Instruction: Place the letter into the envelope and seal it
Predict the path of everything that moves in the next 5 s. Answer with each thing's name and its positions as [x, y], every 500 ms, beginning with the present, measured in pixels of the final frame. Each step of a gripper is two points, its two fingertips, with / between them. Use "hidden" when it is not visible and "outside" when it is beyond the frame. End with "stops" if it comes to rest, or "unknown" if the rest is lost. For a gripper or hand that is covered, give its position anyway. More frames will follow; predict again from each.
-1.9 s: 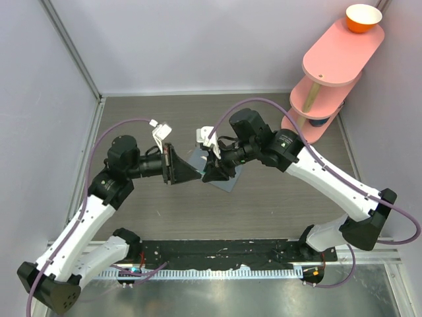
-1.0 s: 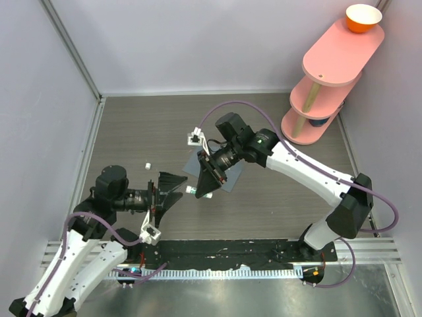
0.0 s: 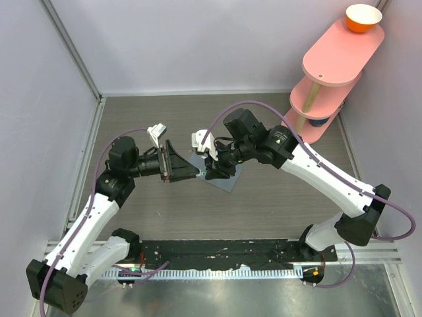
green and white glue stick: [208, 174] [208, 174] [207, 175] [204, 181] [196, 194] [202, 188] [213, 166] [211, 170] [210, 172] [209, 175] [202, 194]
left gripper: [200, 171]/[198, 175] [200, 171]/[198, 175] [199, 172]/[198, 176] [195, 177]/[196, 182] [184, 187]/[184, 194] [184, 169]/[185, 178] [178, 149]/[185, 171] [198, 174]/[199, 177] [202, 171]/[201, 174] [201, 173]/[201, 177] [193, 189]/[193, 195]
right gripper: [205, 179]/[208, 170] [205, 179]/[208, 170] [204, 180]/[207, 171] [201, 187]/[204, 178] [193, 200]/[197, 190] [200, 193]/[204, 184] [210, 171]/[214, 163] [209, 175]/[211, 167] [207, 177]/[209, 168] [207, 181]/[207, 172] [200, 200]/[202, 190]

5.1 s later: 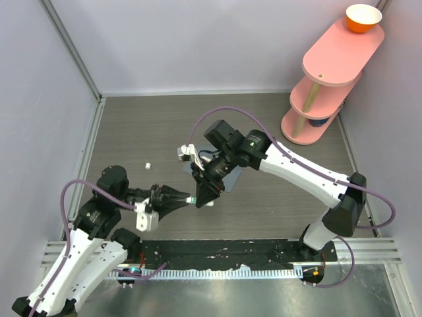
green and white glue stick: [200, 201] [200, 202] [207, 190] [209, 179] [207, 177] [205, 176] [204, 177] stops
left gripper: [191, 195]/[189, 203] [188, 194]/[186, 200] [186, 178]/[189, 190] [194, 172]/[196, 181] [201, 176]/[201, 180] stops
right gripper: [197, 207]/[200, 197] [197, 207]/[201, 198] [203, 195]/[208, 186] [205, 186]/[209, 176] [202, 184]/[205, 173] [201, 183]/[205, 172] [200, 184]/[205, 172] [203, 185]/[207, 171] [207, 184]/[210, 173] [206, 185]/[209, 174] [202, 184]/[205, 173]

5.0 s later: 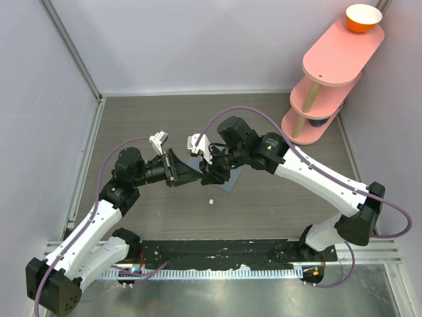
green and white glue stick: [201, 177] [197, 180] [195, 184] [195, 184] [184, 177] [175, 174] [174, 172] [174, 170] [171, 167] stops
left gripper: [204, 175]/[202, 178] [203, 178]/[201, 181] [203, 181]/[201, 184] [201, 182]/[200, 185] [190, 175]/[189, 179] [181, 172]/[179, 176] [180, 170]/[178, 174] [179, 167]/[177, 172] [176, 164]/[174, 169] stops
right gripper: [202, 184]/[204, 173] [203, 185]/[207, 170] [205, 188]/[208, 170] [207, 191]/[209, 170] [222, 186]/[221, 165] [229, 199]/[225, 187] [225, 203]/[220, 193] [221, 208]/[216, 196] [216, 209]/[210, 197] [211, 209]/[205, 196] [209, 209]/[203, 197]

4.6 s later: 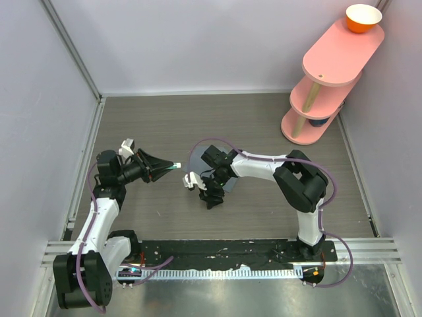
green and white glue stick: [169, 166] [169, 166] [169, 166] [169, 167] [169, 168] [169, 168] [169, 169] [169, 170] [169, 170] [172, 176] [181, 176]
left gripper: [173, 163]/[172, 168] [173, 163]/[172, 168] [173, 163]/[172, 168] [173, 164]/[172, 169] [174, 165]/[172, 170] [174, 165]/[172, 170] [174, 166]/[172, 171] [174, 166]/[172, 172] [174, 168]/[172, 173] [178, 173]/[176, 178] [187, 174]/[185, 178]
right gripper: [209, 209]/[203, 196] [209, 209]/[203, 197] [208, 206]/[203, 196] [211, 208]/[205, 199] [213, 209]/[207, 199] [209, 209]/[204, 199] [208, 207]/[202, 198] [207, 205]/[202, 198] [212, 205]/[207, 197] [208, 187]/[209, 181] [205, 182]/[207, 177]

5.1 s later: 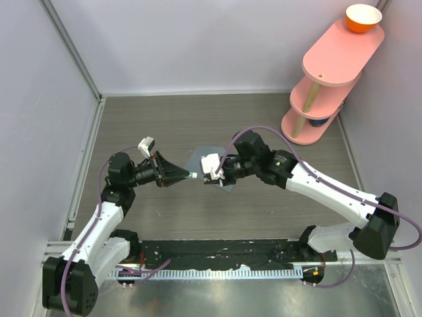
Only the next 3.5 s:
green and white glue stick: [185, 175] [190, 176] [191, 177] [191, 178] [190, 182] [188, 185] [194, 195] [200, 203]
small white glue tip: hidden [204, 178] [205, 178] [205, 178] [201, 186] [196, 196] stops
left gripper: [190, 173]/[188, 177] [194, 174]/[193, 178] [196, 174]/[194, 179] [196, 176]/[194, 180] [195, 181]/[194, 185] [194, 185]/[192, 188] [178, 158]/[181, 175] [164, 134]/[172, 162]
right gripper: [204, 183]/[206, 177] [204, 182]/[205, 176] [204, 181]/[205, 175] [204, 182]/[205, 175] [206, 192]/[210, 177] [210, 200]/[215, 180] [241, 181]/[236, 163] [268, 162]/[254, 148]

